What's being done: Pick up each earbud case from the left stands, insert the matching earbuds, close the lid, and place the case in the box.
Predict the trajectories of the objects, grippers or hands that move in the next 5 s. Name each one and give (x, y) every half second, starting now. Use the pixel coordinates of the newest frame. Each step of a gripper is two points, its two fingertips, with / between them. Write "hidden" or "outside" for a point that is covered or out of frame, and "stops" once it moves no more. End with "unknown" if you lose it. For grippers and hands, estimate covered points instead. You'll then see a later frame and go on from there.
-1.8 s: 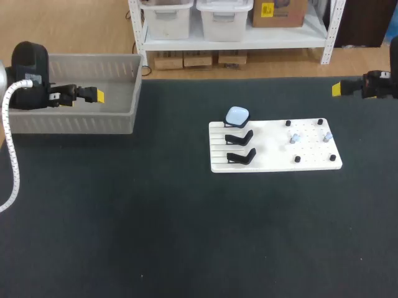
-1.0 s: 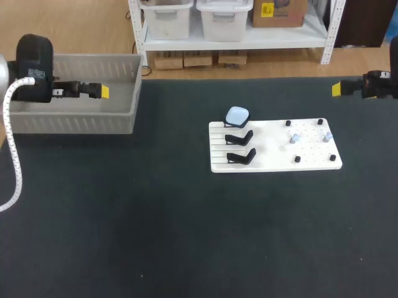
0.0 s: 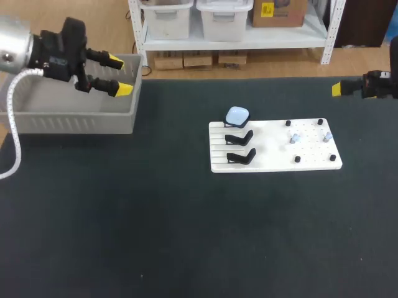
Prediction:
robot's left gripper: (122, 66)/(129, 89) (129, 65)/(131, 85) (147, 69)/(146, 93) (171, 78)/(169, 100) (188, 88)/(186, 110) (200, 100)/(200, 123) (209, 106)/(207, 126) (211, 108)/(210, 126) (221, 111)/(219, 127) (226, 110)/(224, 126) (230, 110)/(228, 126)

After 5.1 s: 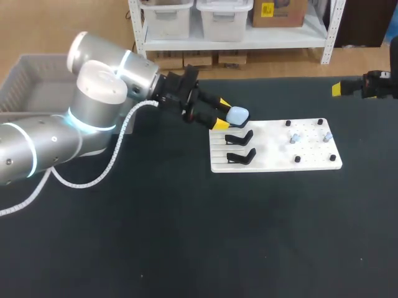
light blue earbud case: (237, 115) (237, 115) (237, 115) (237, 115) (238, 115) (236, 111) (223, 83) (219, 74) (222, 77) stops
robot's left gripper: (230, 110)/(228, 126) (232, 111)/(230, 125) (234, 112)/(233, 125) (235, 113)/(234, 124) (237, 115)/(236, 123) (235, 111)/(234, 116) (221, 81)/(220, 87) (218, 73)/(218, 79) (223, 78)/(223, 84) stops
robot's right gripper: (334, 92)/(362, 94) (334, 92)/(362, 94) (334, 92)/(362, 94) (334, 92)/(362, 94) (334, 92)/(362, 94) (334, 92)/(362, 94) (334, 92)/(362, 94) (334, 92)/(362, 94) (334, 92)/(362, 94) (334, 92)/(362, 94) (317, 93)/(344, 92)

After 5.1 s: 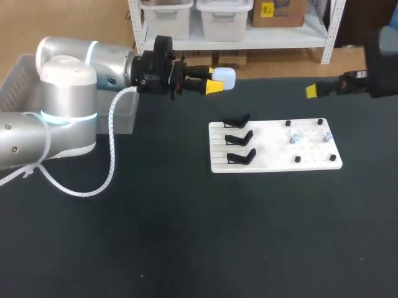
light blue earbud case: (223, 79) (223, 79) (223, 79) (223, 79) (223, 79) (223, 79) (223, 78) (224, 78) (227, 87) (228, 92) (229, 94)
robot's left gripper: (224, 79)/(223, 85) (224, 79)/(223, 85) (224, 79)/(223, 85) (224, 79)/(223, 85) (224, 79)/(223, 85) (224, 79)/(223, 85) (224, 79)/(223, 85) (225, 80)/(224, 86) (228, 90)/(227, 97) (228, 96)/(227, 103) (229, 96)/(228, 103)
robot's right gripper: (309, 93)/(335, 91) (269, 97)/(295, 89) (237, 90)/(265, 82) (225, 85)/(254, 79) (223, 86)/(253, 80) (224, 83)/(254, 77) (225, 77)/(256, 72) (238, 66)/(268, 58) (279, 90)/(311, 78) (305, 115)/(338, 102) (317, 126)/(349, 111)

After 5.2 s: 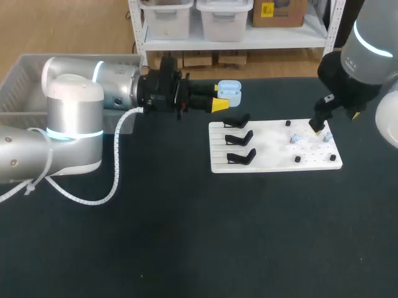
light blue earbud: (328, 136) (328, 136) (328, 136) (328, 136) (328, 136) (328, 136) (328, 136) (324, 133) (313, 125) (302, 117) (290, 107)
robot's right gripper: (318, 131)/(349, 116) (323, 138)/(341, 129) (324, 139)/(337, 133) (323, 140)/(337, 133) (324, 140)/(336, 135) (324, 139)/(336, 135) (324, 140)/(335, 136) (326, 139)/(332, 136) (317, 126)/(324, 124) (292, 115)/(300, 114) (289, 111)/(297, 110)

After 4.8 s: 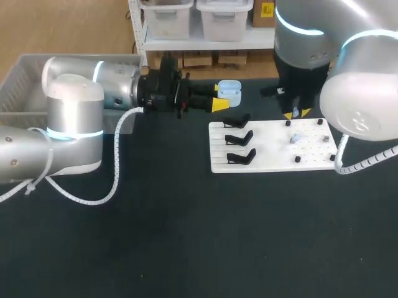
light blue earbud case: (229, 94) (232, 96) (235, 101) stops
light blue earbud: (295, 112) (282, 98) (266, 98) (257, 96) (251, 95) (245, 94) (238, 95) (236, 95) (238, 98) stops
robot's left gripper: (229, 96)/(229, 102) (232, 98)/(231, 105) (236, 104)/(235, 111) stops
robot's right gripper: (293, 115)/(300, 114) (281, 101)/(289, 101) (261, 99)/(269, 99) (255, 106)/(263, 106) (253, 102)/(261, 102) (241, 92)/(248, 95) (235, 96)/(242, 98) (236, 96)/(243, 98) (238, 98)/(245, 100) (232, 94)/(247, 100) (245, 94)/(273, 99)

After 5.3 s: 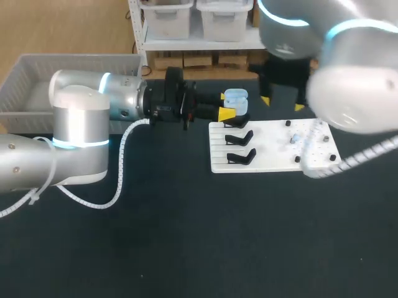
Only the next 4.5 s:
light blue earbud: (295, 138) (295, 138) (295, 138) (295, 138) (295, 138) (295, 138) (296, 138) (296, 134) (291, 119) (275, 94)
robot's right gripper: (273, 103)/(297, 108) (287, 123)/(305, 127) (290, 137)/(308, 140) (290, 139)/(307, 142) (291, 138)/(306, 141) (291, 139)/(303, 142) (293, 140)/(301, 142) (294, 136)/(300, 138) (289, 120)/(296, 121) (272, 95)/(279, 94)

